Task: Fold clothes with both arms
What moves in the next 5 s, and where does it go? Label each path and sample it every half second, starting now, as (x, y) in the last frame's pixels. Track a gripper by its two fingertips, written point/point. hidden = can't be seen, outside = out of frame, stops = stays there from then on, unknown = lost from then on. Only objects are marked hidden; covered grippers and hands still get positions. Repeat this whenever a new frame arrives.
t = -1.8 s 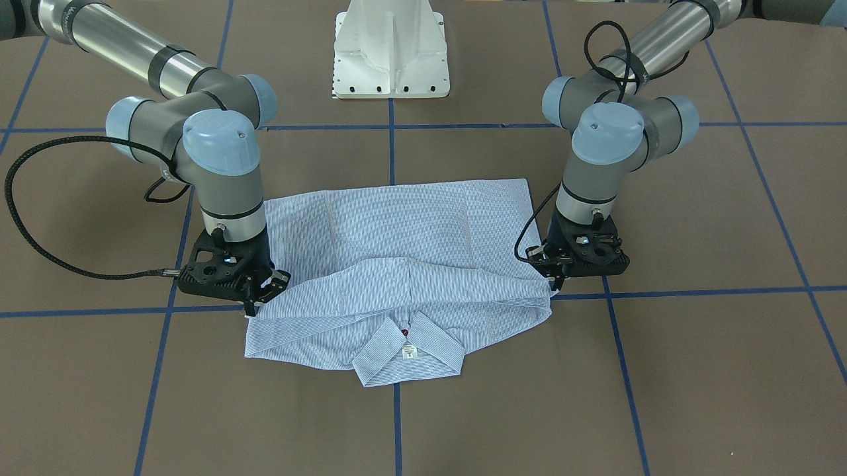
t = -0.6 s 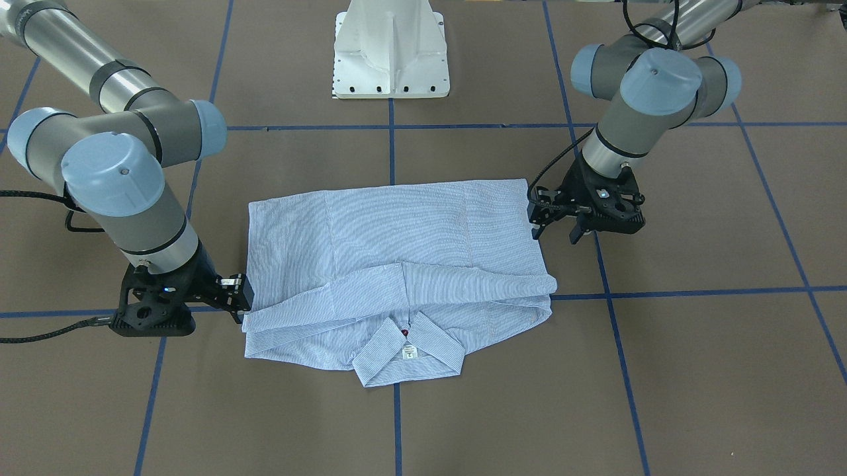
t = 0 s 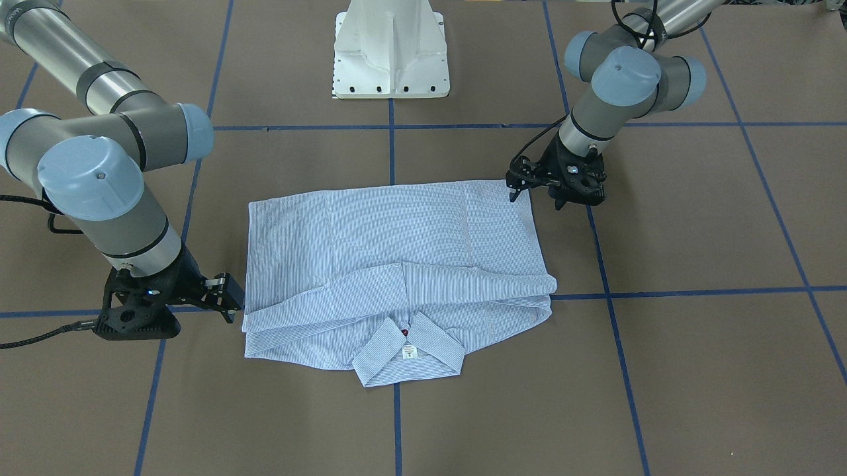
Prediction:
light blue striped shirt: (400, 275) (400, 275) (402, 274) (404, 273) (407, 273) (433, 280) (453, 296) (464, 315) (475, 333) stops
robot's left gripper: (554, 208)/(513, 200) (542, 197)/(505, 191) (531, 193)/(503, 187) (521, 190)/(506, 187) (525, 184)/(525, 184) (587, 230)/(587, 230) (626, 344)/(626, 344) (624, 423)/(624, 423) (622, 404)/(597, 401) (627, 370)/(574, 361) (625, 365)/(572, 356)
robot's right gripper: (230, 319)/(172, 321) (231, 317)/(173, 320) (231, 317)/(172, 320) (230, 317)/(172, 320) (228, 317)/(170, 320) (229, 317)/(171, 319) (231, 316)/(173, 319) (236, 316)/(178, 318) (311, 295)/(259, 288) (369, 252)/(327, 233) (377, 230)/(345, 213)

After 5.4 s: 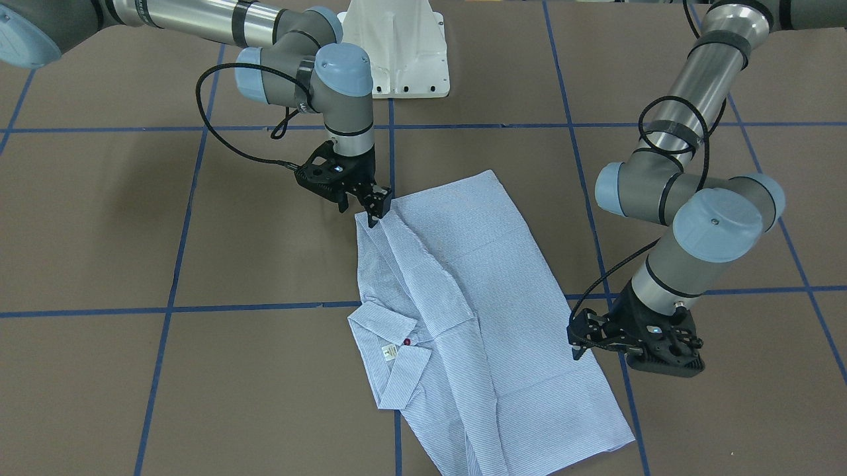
light blue striped shirt: (475, 333) (475, 333) (475, 333) (475, 333) (475, 333) (462, 318) (434, 283) (426, 272) stops
robot's left gripper: (628, 363)/(576, 355) (629, 363)/(577, 354) (630, 363)/(578, 354) (631, 363)/(578, 354) (630, 363)/(577, 354) (629, 363)/(576, 353) (632, 359)/(580, 349) (632, 358)/(580, 349) (629, 356)/(577, 347) (644, 339)/(593, 324) (685, 339)/(633, 319)
robot's right gripper: (372, 225)/(345, 211) (373, 222)/(348, 209) (370, 221)/(352, 212) (366, 224)/(350, 217) (362, 222)/(360, 221) (351, 208)/(351, 208) (339, 152)/(338, 152) (338, 134)/(338, 134) (350, 166)/(321, 159) (390, 232)/(340, 222) (430, 249)/(383, 241)

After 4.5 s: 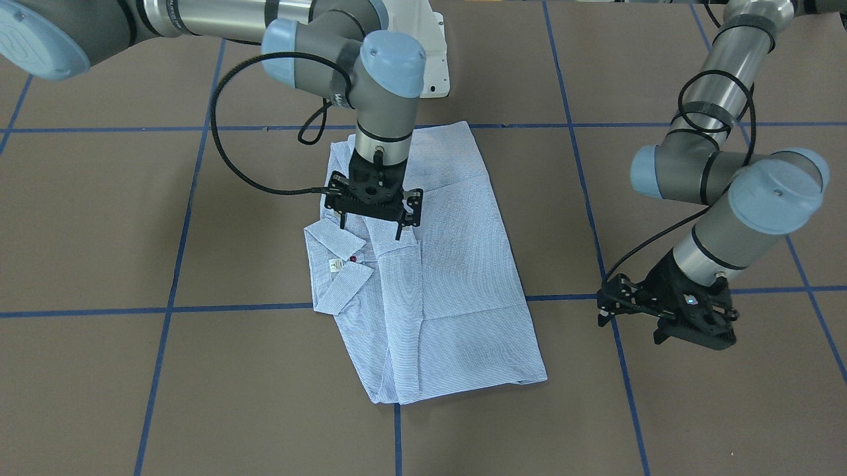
robot's left gripper: (649, 339)/(598, 323) (686, 339)/(634, 319) (687, 339)/(636, 319) (687, 338)/(636, 318) (685, 338)/(634, 318) (684, 338)/(633, 318) (682, 332)/(631, 314) (622, 249)/(577, 235) (539, 170)/(500, 163) (497, 136)/(461, 137) (485, 127)/(454, 130)
robot's right gripper: (394, 236)/(344, 225) (431, 248)/(385, 241) (424, 237)/(382, 233) (410, 236)/(371, 234) (379, 247)/(340, 246) (260, 264)/(210, 269) (258, 260)/(202, 266) (281, 220)/(226, 217) (294, 186)/(248, 179) (302, 179)/(257, 172) (302, 178)/(258, 172)

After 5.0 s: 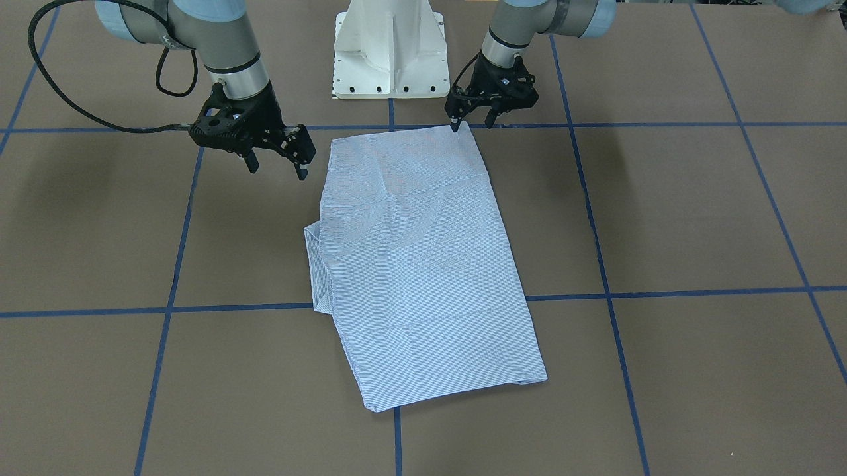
robot's left gripper: (486, 127)/(454, 130) (477, 124)/(456, 126) (472, 126)/(453, 128) (469, 127)/(454, 128) (463, 128)/(461, 129) stops
robot's right gripper: (302, 178)/(258, 172) (302, 178)/(258, 171) (302, 178)/(257, 171) (302, 178)/(257, 172) (302, 178)/(258, 171) (319, 168)/(279, 157) (340, 151)/(312, 134) (351, 151)/(329, 134) (355, 154)/(335, 136) (356, 156)/(338, 140) (357, 155)/(343, 143)

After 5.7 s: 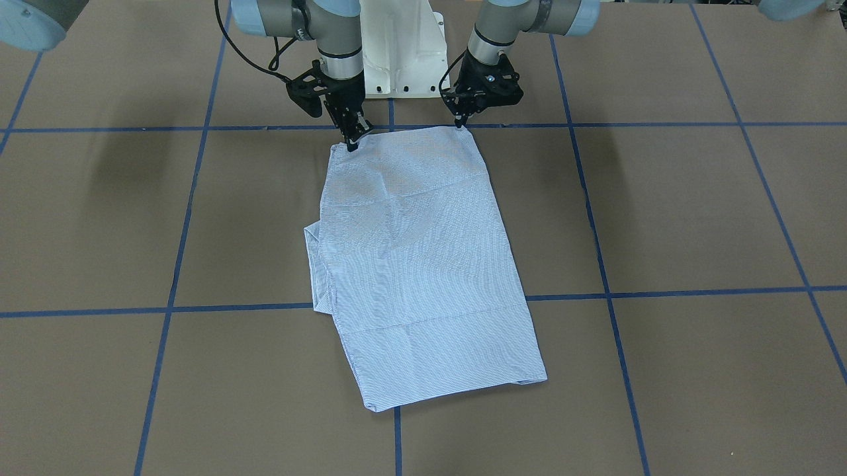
light blue striped shirt: (423, 268) (414, 234) (405, 199) (402, 190) (407, 214) (412, 235) (413, 239) (415, 243) stops
robot's left gripper: (459, 126)/(458, 127) (453, 116)/(453, 116) (448, 68)/(448, 68) (458, 44)/(458, 44) (482, 137)/(482, 137) (503, 208)/(503, 208) (494, 259)/(494, 259) (503, 286)/(502, 286) (536, 293)/(506, 291) (626, 283)/(572, 268) (815, 266)/(750, 245)
robot's right gripper: (352, 150)/(352, 150) (353, 143)/(353, 143) (342, 96)/(341, 95) (327, 66)/(326, 66) (343, 145)/(343, 145) (362, 230)/(362, 229) (365, 271)/(364, 270) (354, 283)/(352, 282) (354, 300)/(316, 286) (262, 311)/(204, 301) (33, 279)/outside

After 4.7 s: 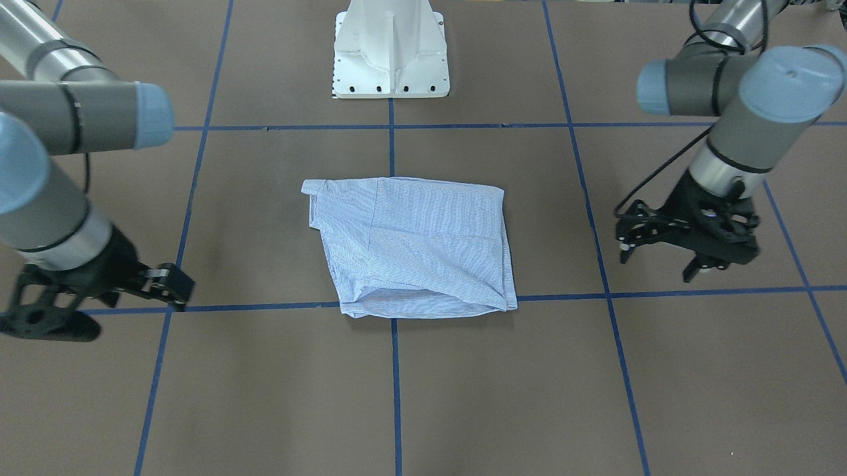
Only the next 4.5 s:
robot's left gripper: (684, 278)/(627, 261) outside/(811, 226) outside outside outside outside outside stops
robot's right gripper: (182, 305)/(119, 302) outside outside outside stops

